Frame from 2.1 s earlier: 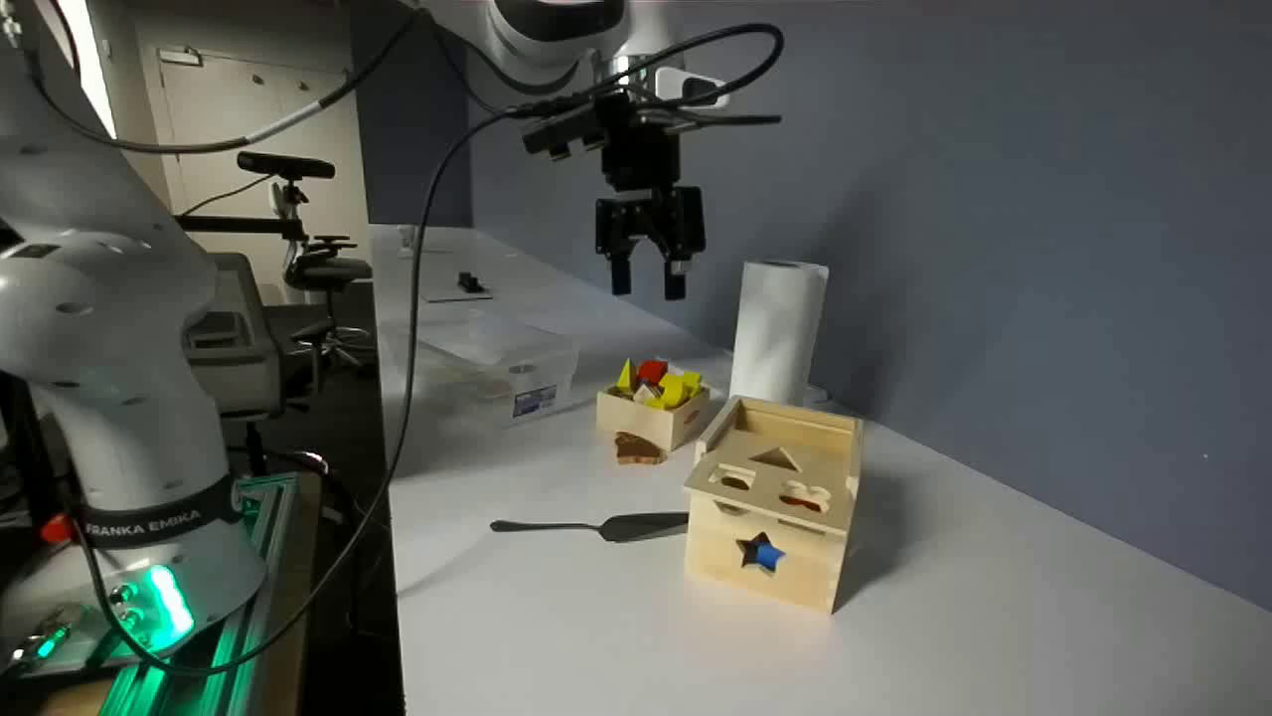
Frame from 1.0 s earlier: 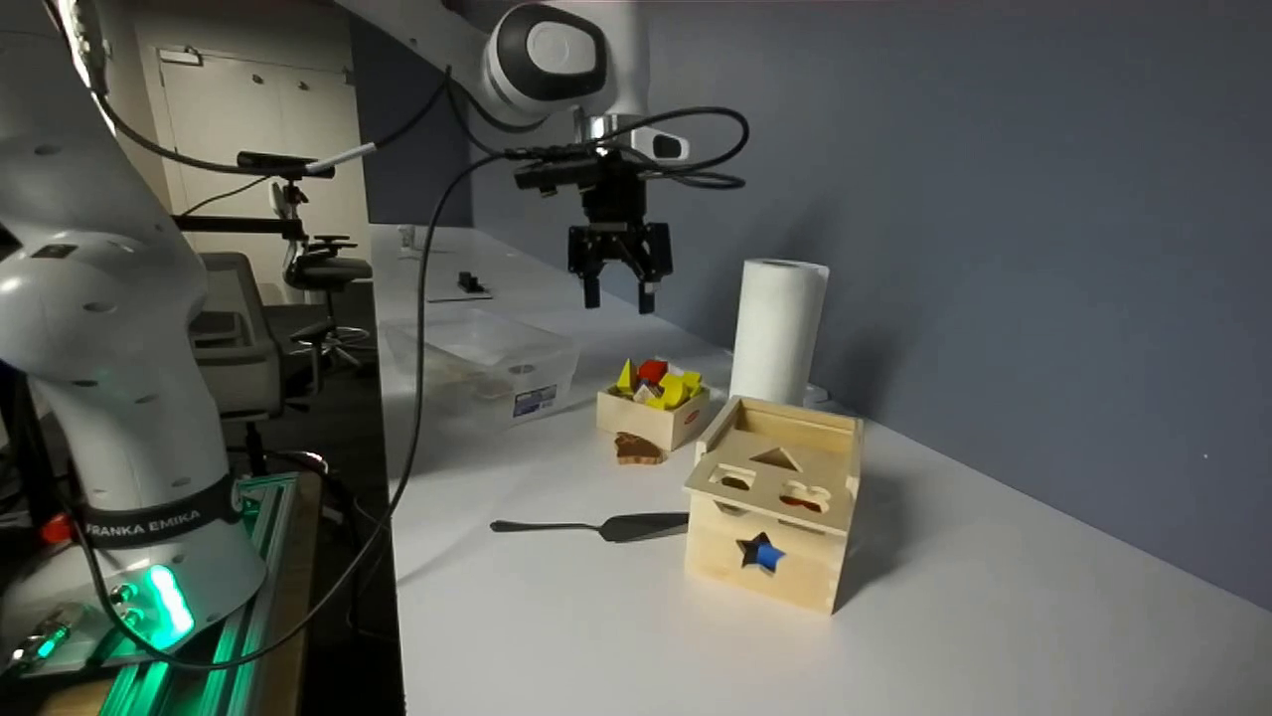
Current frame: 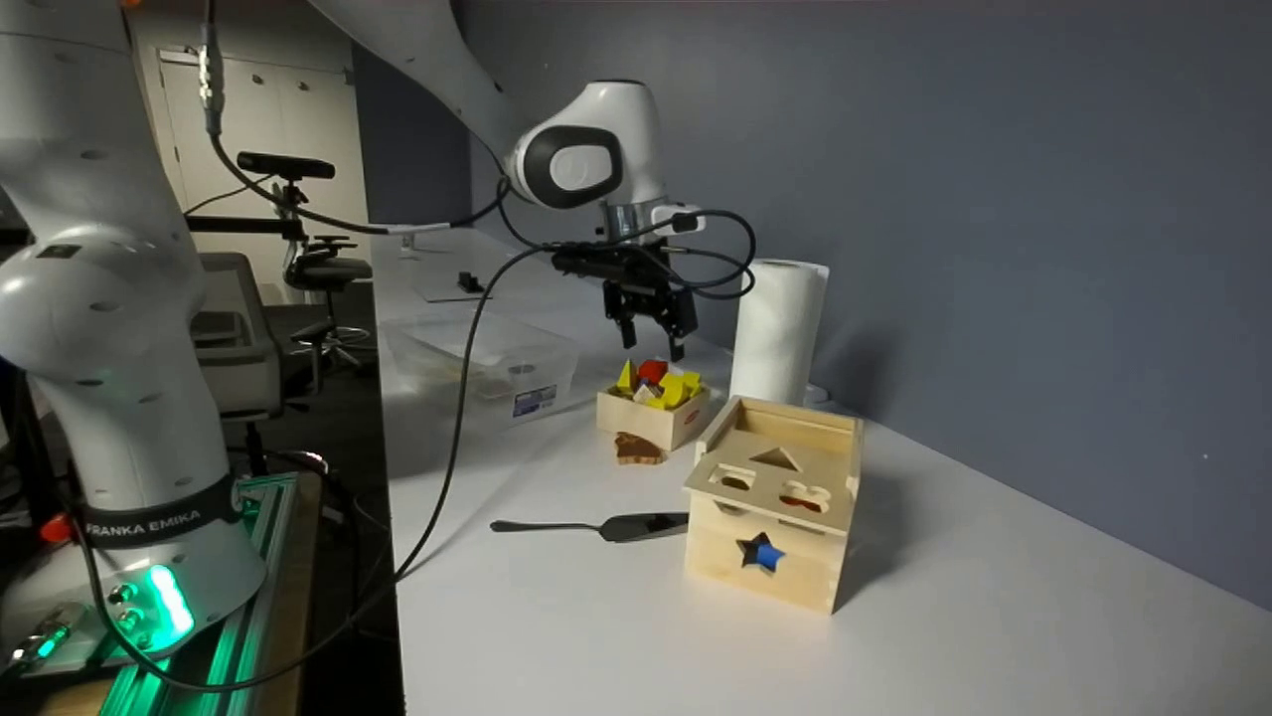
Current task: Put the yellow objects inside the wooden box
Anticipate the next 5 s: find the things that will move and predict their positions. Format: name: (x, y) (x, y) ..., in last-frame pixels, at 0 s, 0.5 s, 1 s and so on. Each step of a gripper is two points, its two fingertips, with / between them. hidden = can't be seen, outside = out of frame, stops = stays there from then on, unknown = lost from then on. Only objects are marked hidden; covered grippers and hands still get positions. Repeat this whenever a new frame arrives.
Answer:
yellow arch block: (668, 392) (668, 392) (668, 392) (668, 392) (668, 392) (670, 387) (689, 353) (737, 351) (759, 358) (777, 374) (795, 390)
white paper towel roll: (777, 338) (777, 338) (777, 338) (777, 338) (777, 338) (777, 338) (777, 338) (819, 349) (946, 511) (947, 520) (948, 529)
gripper: (677, 359)/(633, 347) (671, 368)/(628, 352) (692, 374)/(649, 359) (689, 383)/(660, 373) (690, 385)/(662, 376) (684, 387)/(667, 382) (706, 342)/(688, 338) (761, 330)/(744, 325) (785, 340)/(770, 334) (802, 332)/(789, 325) (821, 368)/(811, 359)

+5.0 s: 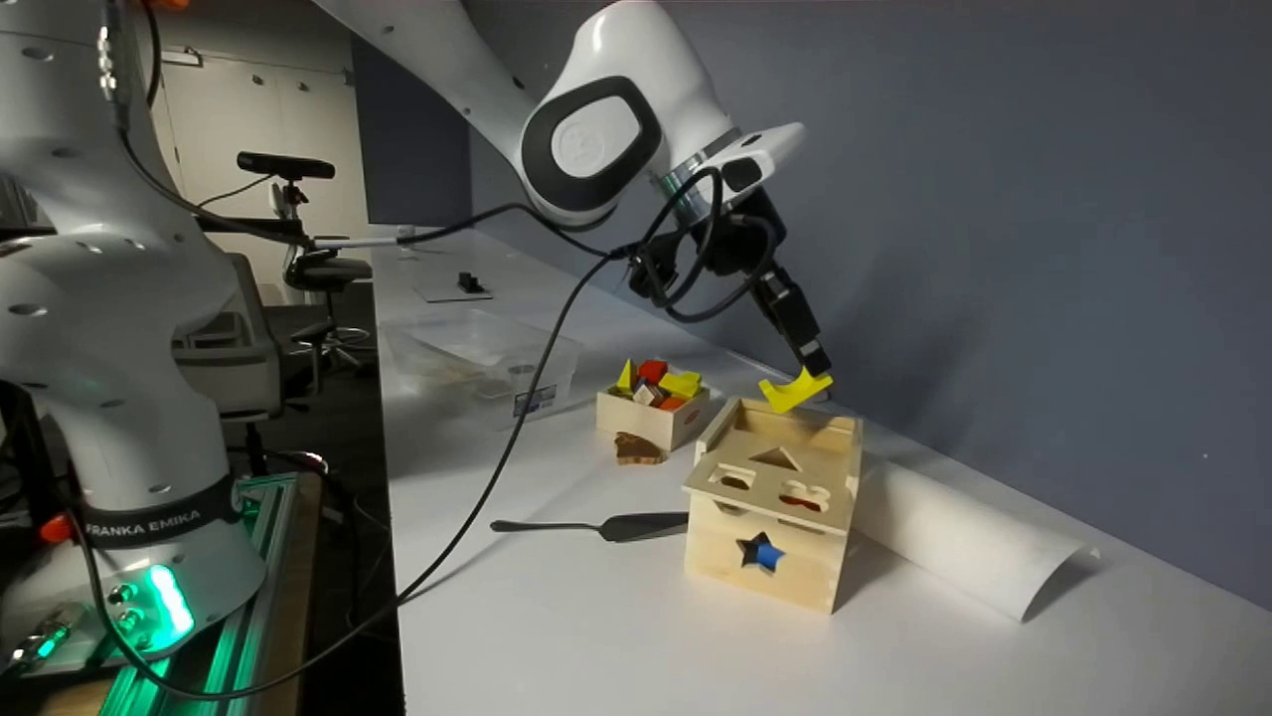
gripper: (821, 368)/(811, 359) (811, 390)/(805, 379) (808, 401)/(800, 381) (783, 329)/(755, 313) (692, 334)/(659, 318) (672, 356)/(643, 329) (680, 358)/(655, 327) (688, 387)/(679, 356) (660, 376)/(667, 342) (673, 377)/(688, 343) (681, 394)/(697, 360)

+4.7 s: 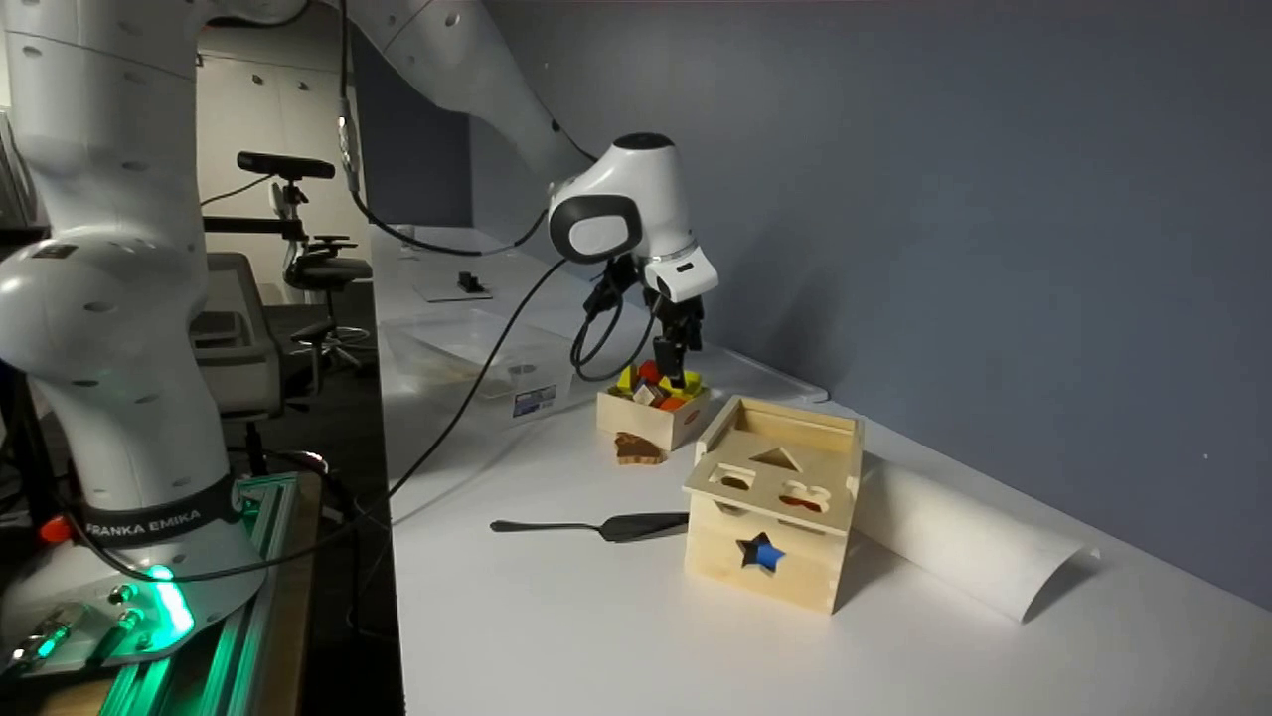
gripper: (679, 385)/(694, 351) (682, 399)/(699, 365) (691, 396)/(699, 379) (694, 388)/(694, 388) (696, 392)/(698, 386) (677, 394)/(686, 371) (667, 395)/(679, 366) (662, 400)/(673, 371) (665, 401)/(671, 383) (671, 391)/(673, 386) (678, 380)/(679, 375)

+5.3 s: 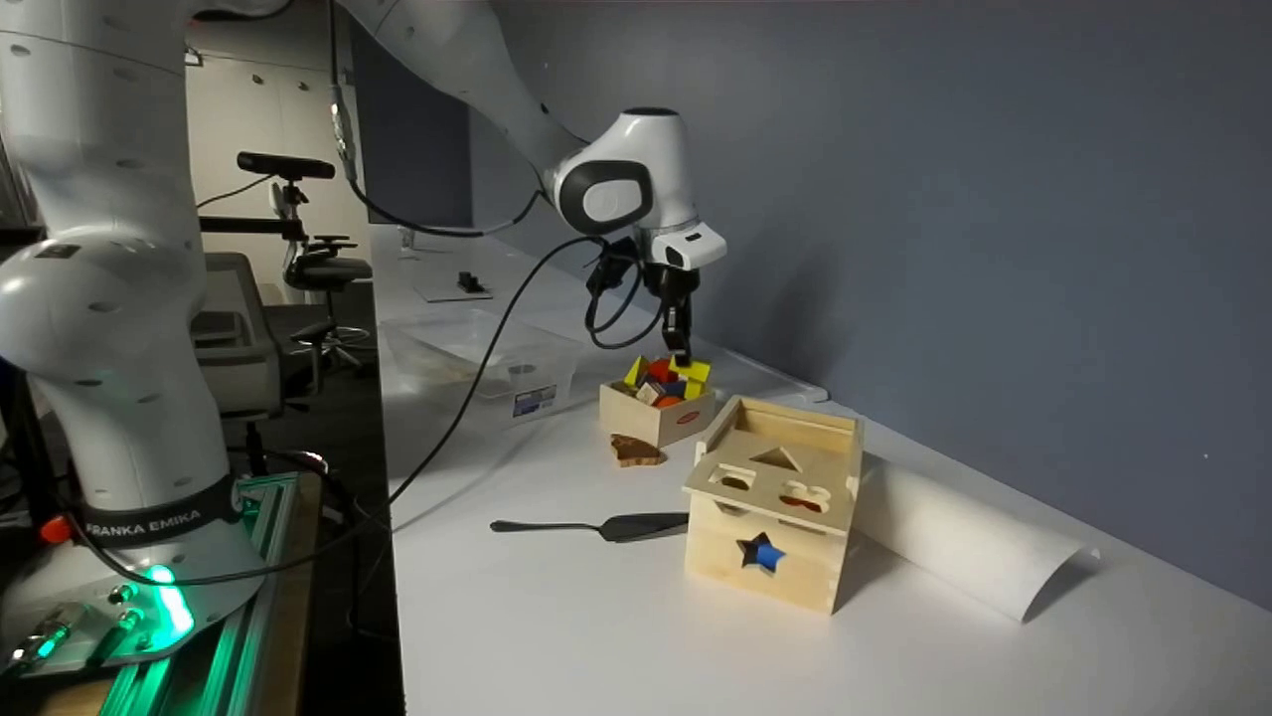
yellow rectangular block: (690, 370) (753, 344) (778, 347) (800, 352) (797, 370) hidden hidden hidden hidden hidden hidden
gripper: (683, 365)/(684, 360) (744, 340)/(745, 336) (808, 346)/(809, 342) (792, 346)/(794, 343) (785, 367)/(788, 364) (782, 377)/(790, 367) (731, 354)/(729, 335) (691, 345)/(672, 326) (692, 349)/(656, 335) (697, 359)/(658, 346) (708, 361)/(668, 348)

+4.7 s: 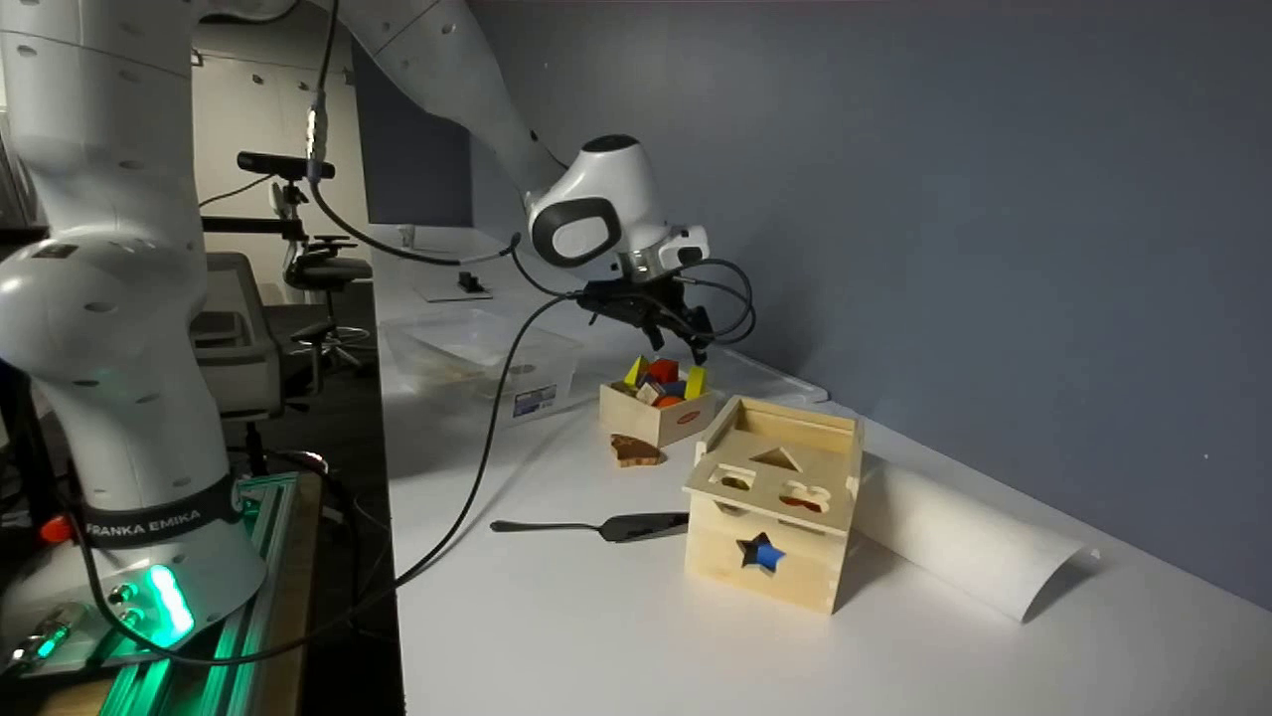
slim yellow block: (696, 382) (696, 382) (696, 382) (696, 381) (708, 365) (749, 336) (827, 346) (851, 373) (829, 363) (812, 357) (805, 364)
gripper: (700, 361)/(660, 348) (714, 361)/(673, 349) (723, 373)/(684, 361) (713, 380)/(695, 374) (719, 359)/(704, 354) (762, 318)/(748, 313) (854, 337)/(839, 330) (876, 361)/(863, 352) (846, 347)/(836, 340) (836, 345)/(828, 339) (830, 353)/(823, 347)

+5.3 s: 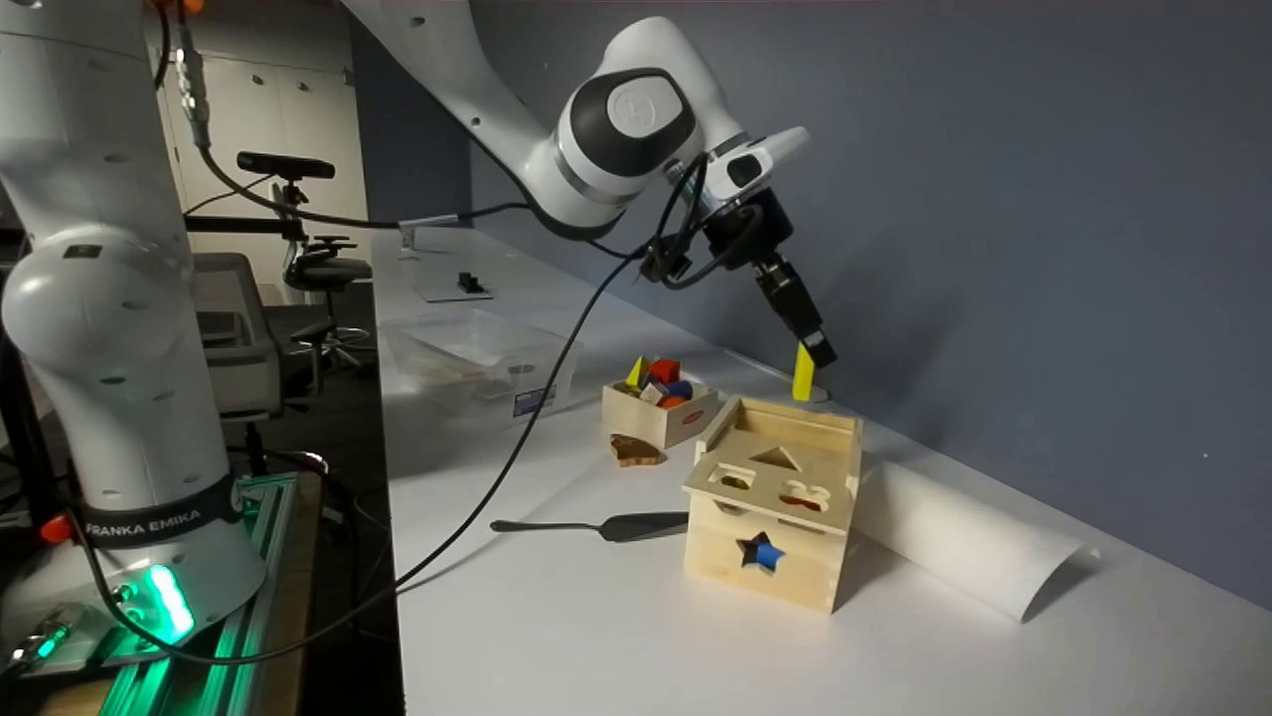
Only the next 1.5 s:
gripper: (827, 360)/(821, 354) (827, 361)/(814, 348) (751, 328)/(735, 313) (669, 299)/(642, 283)

